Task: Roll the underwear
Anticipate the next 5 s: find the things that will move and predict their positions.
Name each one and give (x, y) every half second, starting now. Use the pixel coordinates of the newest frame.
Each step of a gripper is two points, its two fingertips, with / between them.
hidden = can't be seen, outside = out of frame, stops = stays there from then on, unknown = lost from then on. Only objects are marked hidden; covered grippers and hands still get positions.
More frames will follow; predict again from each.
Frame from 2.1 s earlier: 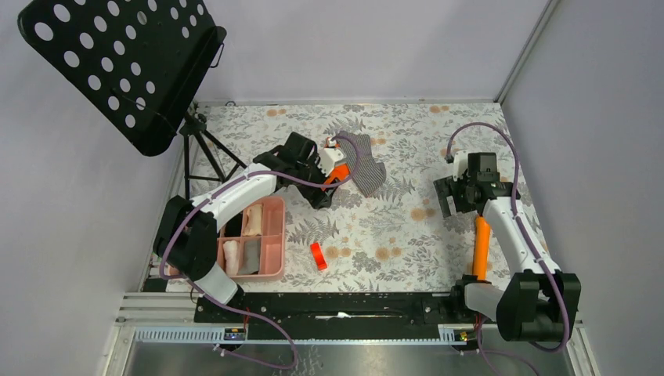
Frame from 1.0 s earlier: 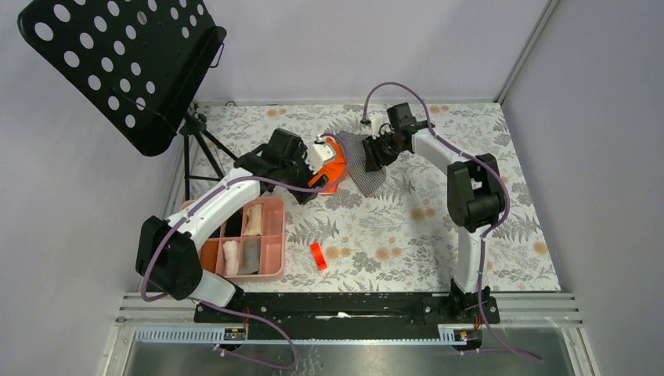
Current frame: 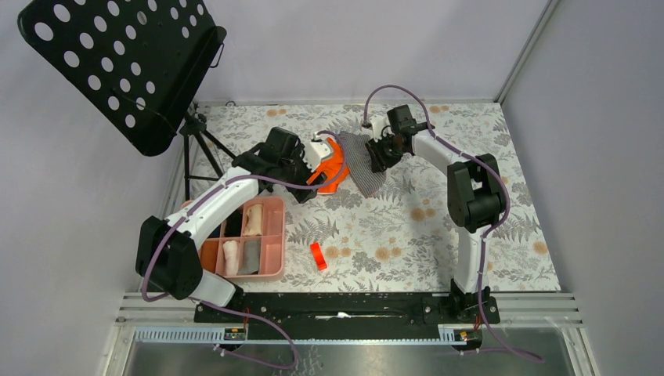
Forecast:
grey striped underwear: (362, 163) (363, 167) (363, 170) (367, 189) (368, 197) (368, 197) (368, 197) (369, 195) (369, 186) stops
robot's left gripper: (302, 176)/(315, 195) (303, 176)/(316, 195) (304, 174)/(317, 192) (320, 166)/(332, 185) (369, 176)/(369, 195) (377, 183)/(373, 197) (384, 182)/(381, 192) (385, 164)/(384, 165) (377, 161)/(378, 162) stops
robot's right gripper: (373, 171)/(379, 167) (376, 178)/(376, 178) (368, 162)/(368, 162) (409, 169)/(411, 181) (430, 161)/(438, 170) (433, 187)/(441, 195) (434, 195)/(442, 203) (423, 204)/(431, 213) (406, 176)/(415, 186) (388, 177)/(396, 185) (389, 182)/(389, 182)

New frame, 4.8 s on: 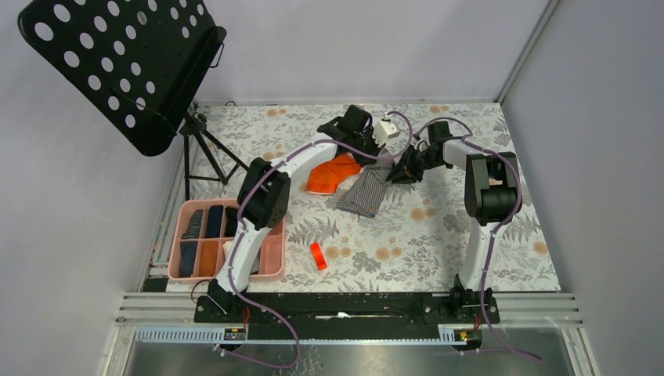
grey striped underwear: (369, 186) (371, 181) (379, 151) (382, 211) (378, 230) (385, 212) (388, 205) (388, 205) (388, 205) (387, 208) (386, 212)
robot's left gripper: (374, 161)/(375, 162) (363, 154)/(363, 154) (339, 131)/(340, 132) (330, 174)/(330, 175) (338, 191)/(338, 192) (347, 161)/(355, 166) (335, 158)/(345, 163) (322, 161)/(329, 165) (306, 146)/(314, 150) (350, 191)/(351, 192) (338, 219)/(339, 220)
robot's right gripper: (387, 179)/(390, 182) (403, 173)/(403, 173) (433, 150)/(433, 150) (447, 201)/(447, 201) (434, 219)/(434, 219) (434, 160)/(447, 153) (432, 173)/(453, 168) (430, 170)/(453, 165) (428, 175)/(448, 173) (431, 205)/(431, 205) (435, 226)/(435, 226)

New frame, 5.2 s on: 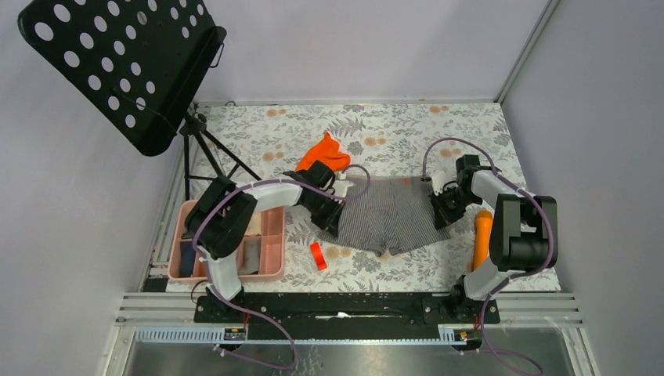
grey striped underwear: (386, 214) (381, 222) (377, 229) (377, 230) (377, 230) (377, 230) (377, 229) (375, 228) (376, 229) (384, 227) (389, 225)
robot's left gripper: (336, 237)/(337, 237) (326, 229)/(332, 232) (311, 197)/(321, 199) (320, 203)/(324, 203) (325, 205)/(325, 205) (325, 204)/(325, 204) (326, 204)/(326, 204) (325, 195)/(326, 195) (345, 171)/(345, 171) (386, 176)/(386, 176) (400, 182)/(400, 182)
robot's right gripper: (436, 227)/(436, 227) (436, 225)/(436, 225) (428, 198)/(436, 193) (426, 199)/(434, 194) (367, 231)/(367, 223) (326, 264)/(323, 254) (318, 267)/(315, 258) (305, 248)/(305, 248) (333, 226)/(333, 226) (374, 227)/(374, 227) (395, 236)/(395, 236)

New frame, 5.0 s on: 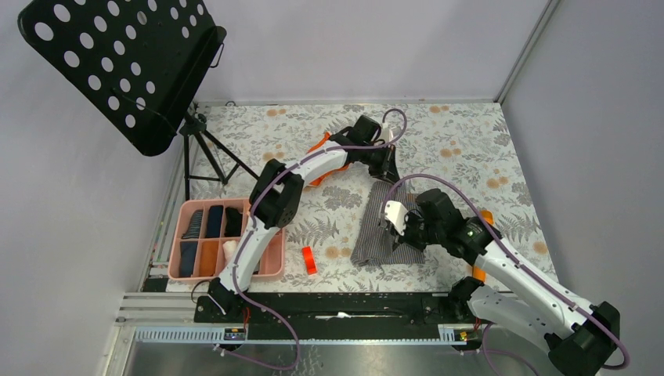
robot's left gripper: (400, 183)/(400, 183) (401, 183)/(406, 183) (370, 167)/(380, 168) (359, 201)/(366, 211) (389, 210)/(394, 222) (401, 221)/(407, 234) (416, 245)/(417, 257) (421, 248)/(421, 249) (411, 235)/(411, 235) (370, 219)/(371, 222) (372, 236)/(373, 239)
robot's right gripper: (397, 237)/(397, 237) (411, 253)/(414, 240) (410, 233)/(426, 210) (413, 188)/(431, 188) (407, 191)/(418, 194) (405, 189)/(414, 191) (406, 189)/(414, 191) (411, 190)/(411, 190) (414, 186)/(414, 186) (419, 197)/(419, 197) (423, 194)/(431, 195)

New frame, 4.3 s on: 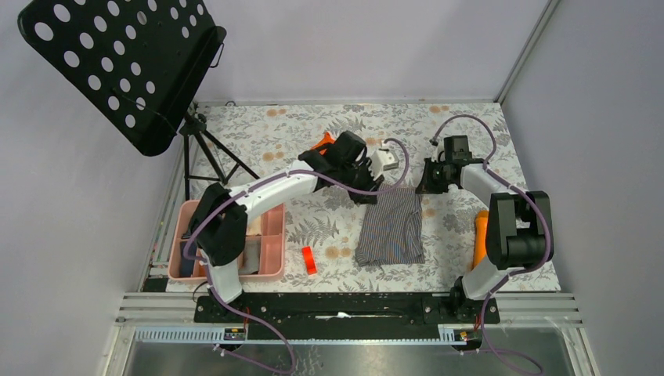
grey striped underwear: (391, 226) (390, 225) (390, 224) (389, 223) (388, 221) (387, 220) (386, 219) (386, 218) stops
robot's left gripper: (376, 202)/(377, 204) (373, 230)/(374, 233) (368, 233)/(369, 237) (363, 237)/(363, 239) (353, 193)/(353, 199) (349, 214)/(351, 219) (341, 213)/(343, 218) (344, 189)/(343, 196) (351, 192)/(351, 202) (355, 218)/(358, 227) (356, 224)/(357, 225)
robot's right gripper: (417, 191)/(417, 191) (423, 199)/(427, 200) (414, 187)/(416, 187) (413, 198)/(413, 198) (419, 205)/(420, 206) (407, 174)/(407, 174) (404, 184)/(404, 184) (418, 186)/(418, 186) (419, 187)/(425, 185) (418, 228)/(421, 218) (414, 232)/(415, 221)

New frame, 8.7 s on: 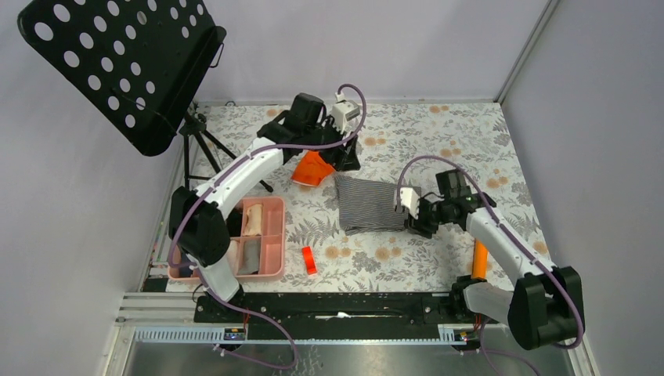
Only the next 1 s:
robot's left gripper: (348, 156)/(360, 167) (340, 180)/(352, 190) (339, 178)/(350, 189)

